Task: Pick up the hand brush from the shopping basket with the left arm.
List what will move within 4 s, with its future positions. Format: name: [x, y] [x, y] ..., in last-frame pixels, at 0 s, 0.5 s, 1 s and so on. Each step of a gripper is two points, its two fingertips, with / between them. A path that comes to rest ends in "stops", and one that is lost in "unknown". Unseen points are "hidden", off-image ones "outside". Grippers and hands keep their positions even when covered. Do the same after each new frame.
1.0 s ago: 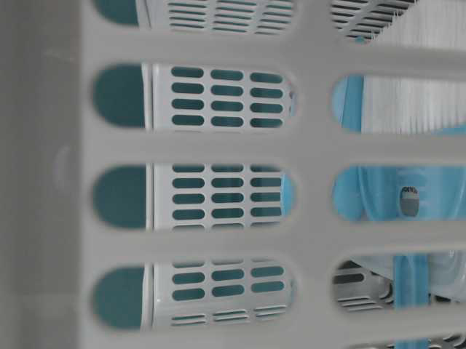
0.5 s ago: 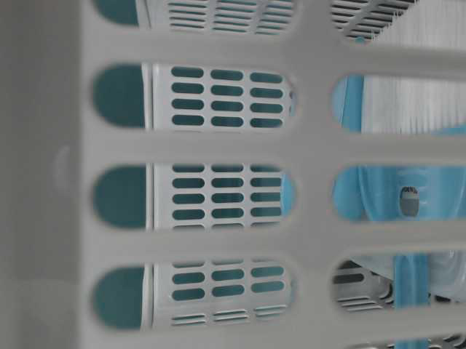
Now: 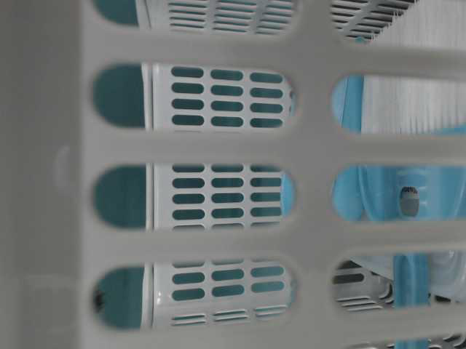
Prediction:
blue hand brush with white bristles: [417, 153] [417, 153] [415, 152] [412, 150] [410, 149] [305, 142] [186, 134] [87, 129] [58, 115]
black robot gripper: [103, 294]/[102, 307] [203, 291]/[209, 316] [275, 293]/[279, 319] [341, 296]/[341, 321] [406, 299]/[403, 324] [250, 280]/[240, 279] [102, 243]/[93, 230] [18, 204]/[11, 190] outside

